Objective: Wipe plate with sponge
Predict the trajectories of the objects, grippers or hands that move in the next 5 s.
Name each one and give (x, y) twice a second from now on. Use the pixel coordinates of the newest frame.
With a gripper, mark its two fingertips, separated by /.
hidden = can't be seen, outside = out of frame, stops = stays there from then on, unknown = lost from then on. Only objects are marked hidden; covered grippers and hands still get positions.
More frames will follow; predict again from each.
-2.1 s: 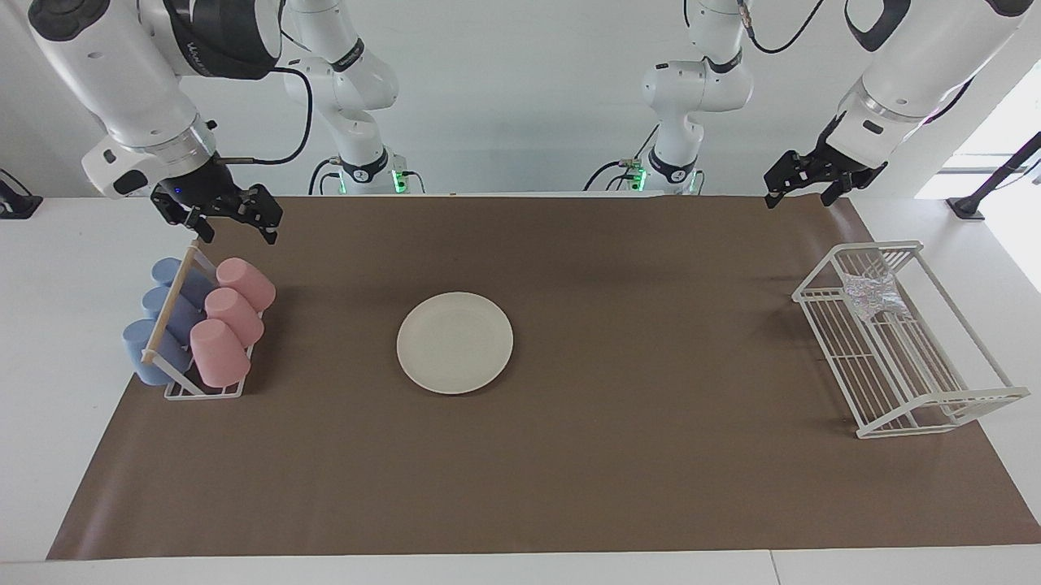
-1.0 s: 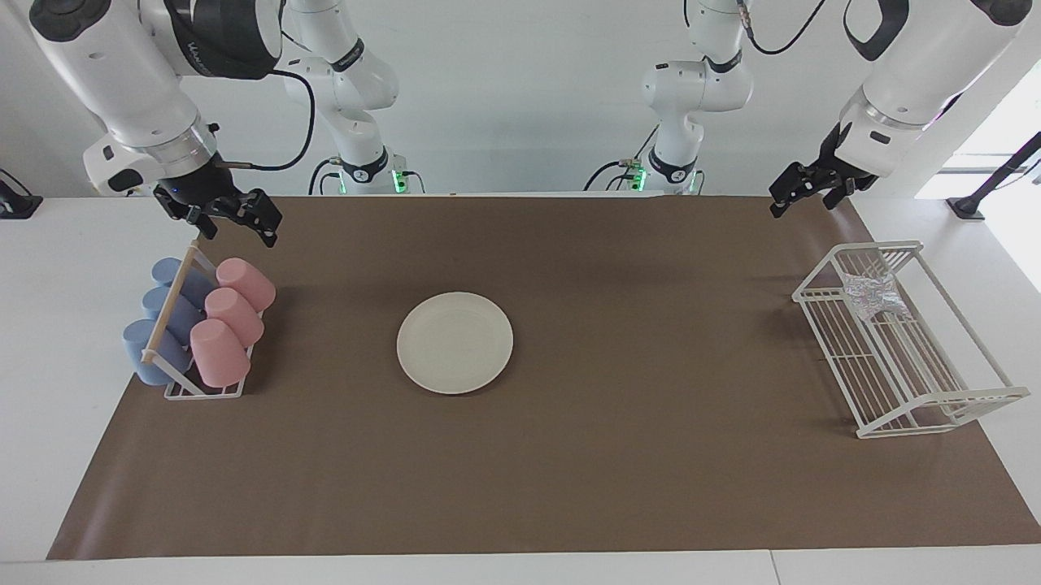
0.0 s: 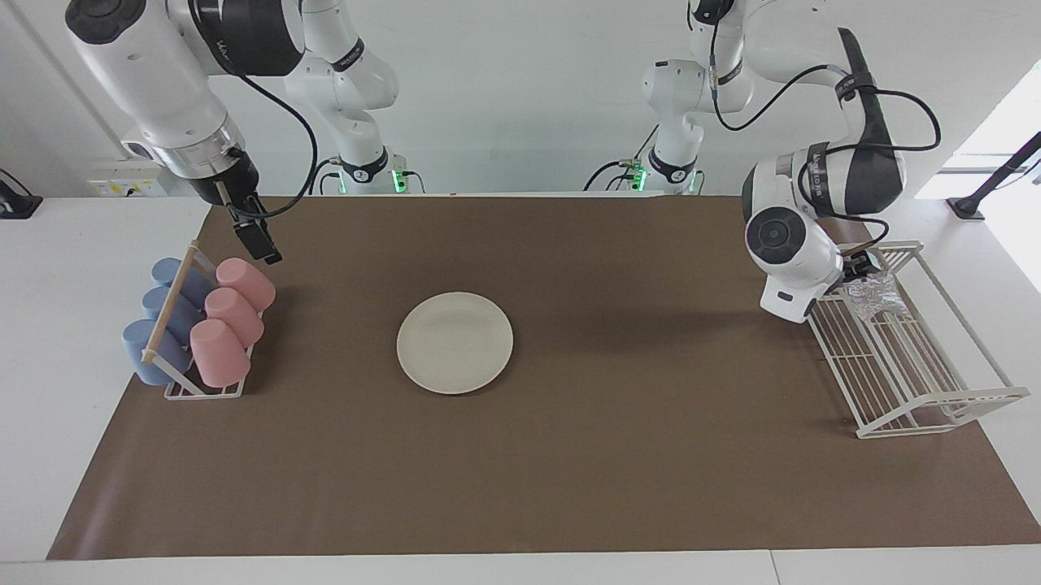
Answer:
silver mesh sponge: (874, 296) (874, 296) (875, 296) (880, 295) (878, 289) hidden (726, 250) (635, 234) (588, 215) (579, 208) (577, 201)
robot's left gripper: (808, 294)/(861, 275) (823, 301)/(876, 283) (839, 298)/(878, 283) (857, 290)/(860, 289) (857, 277)/(860, 275) (777, 249)/(779, 247) (717, 235)/(719, 235) (651, 215)/(651, 216) (603, 195)/(603, 197) (597, 189)/(597, 190) (595, 182)/(595, 183)
robot's right gripper: (261, 219)/(274, 260) (275, 213)/(285, 256) (329, 203)/(332, 247) (371, 195)/(375, 238) (391, 198)/(393, 240) (431, 184)/(436, 225) (427, 187)/(428, 230) (469, 183)/(470, 222) (511, 177)/(510, 213) (553, 177)/(559, 209) (555, 182)/(560, 211)

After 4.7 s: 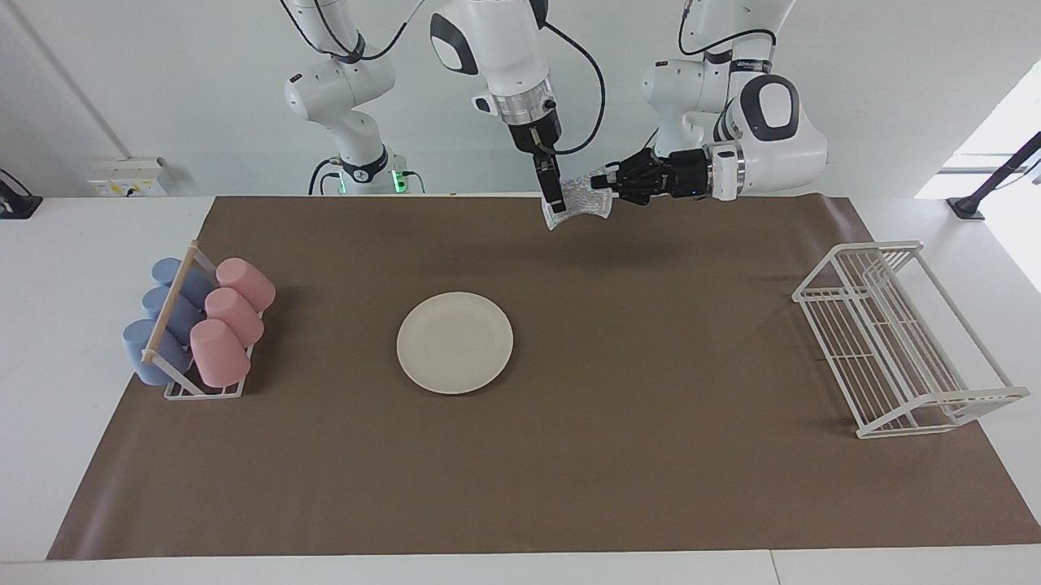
silver mesh sponge: (577, 203) (576, 199) (576, 195) (554, 215) (512, 263) (485, 302) (472, 323) (472, 327) (469, 328) (458, 331) (465, 327)
robot's left gripper: (596, 184)/(596, 185) (595, 180)/(595, 182) (595, 179)/(595, 181) (596, 170)/(596, 188) (602, 168)/(605, 196) (628, 194)/(644, 214) (666, 215)/(695, 229) (681, 220)/(716, 231) (681, 224)/(716, 233) (681, 224)/(715, 233) (672, 229)/(707, 233)
robot's right gripper: (555, 179)/(560, 211) (557, 191)/(561, 208) (560, 199)/(561, 203) (560, 202)/(561, 206) (496, 273)/(497, 276) (466, 320)/(468, 323) (457, 340)/(459, 343) (419, 353)/(421, 356) (460, 338)/(462, 341) (431, 349)/(433, 352) (454, 340)/(456, 343)

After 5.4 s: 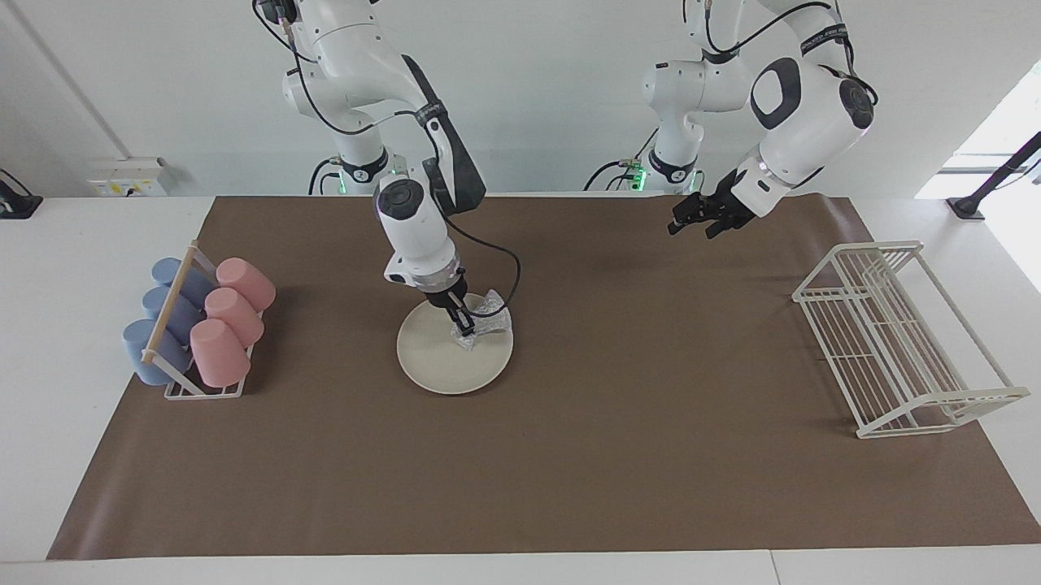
silver mesh sponge: (481, 320) (515, 291) (582, 251) (587, 247) (587, 245) (587, 245) (586, 247) (584, 249) (598, 253) (644, 269) (736, 280)
robot's left gripper: (673, 231)/(707, 235) (674, 233)/(709, 236) (663, 232)/(693, 233) (643, 242)/(656, 243) (627, 253)/(632, 249) (599, 245)/(606, 242) (600, 246)/(601, 246) (598, 245)/(599, 245) (604, 247)/(604, 247) (650, 269)/(651, 268) (740, 270)/(743, 269)
robot's right gripper: (466, 331)/(468, 335) (512, 292)/(514, 296) (564, 259)/(565, 263) (571, 252)/(572, 256) (570, 253)/(572, 257) (570, 253)/(571, 257) (570, 253)/(571, 257) (546, 256)/(553, 267) (439, 249)/(472, 276) (321, 244)/(371, 257) (298, 245)/(354, 244)

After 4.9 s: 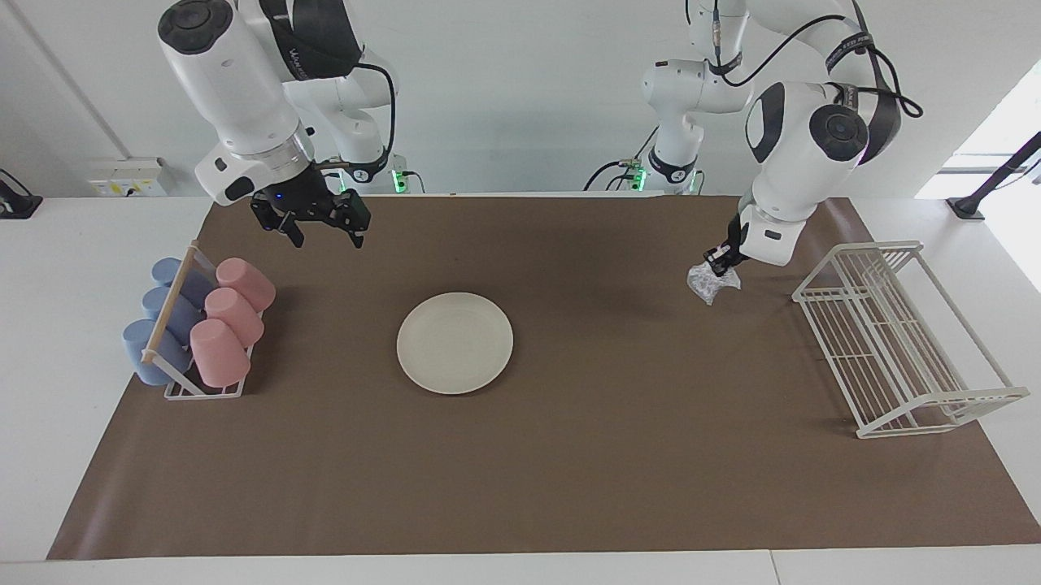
silver mesh sponge: (712, 281) (799, 273) (873, 266) (908, 292) (908, 314) (897, 320) (893, 320) stops
robot's left gripper: (716, 273)/(718, 272) (793, 262)/(796, 260) (879, 253)/(883, 251) (910, 295)/(914, 294) (902, 309)/(906, 307) (887, 310)/(891, 309) (866, 316)/(899, 301) (841, 320)/(892, 296) (791, 316)/(839, 290) (766, 287)/(810, 261) (747, 228)/(791, 210)
robot's right gripper: (303, 244)/(359, 245) (274, 235)/(332, 231) (249, 224)/(309, 220) (247, 215)/(308, 211) (249, 205)/(309, 204) (256, 204)/(314, 202) (233, 216)/(291, 213) (226, 218)/(284, 216) stops

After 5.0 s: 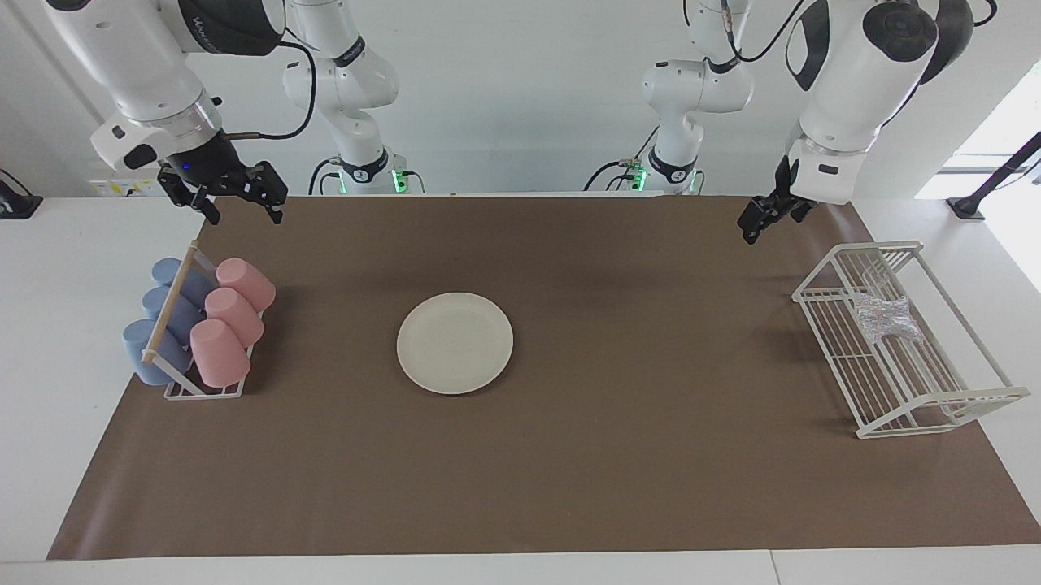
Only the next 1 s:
robot's left gripper: (747, 228)/(791, 210) (744, 202)/(793, 192) (748, 201)/(797, 191)

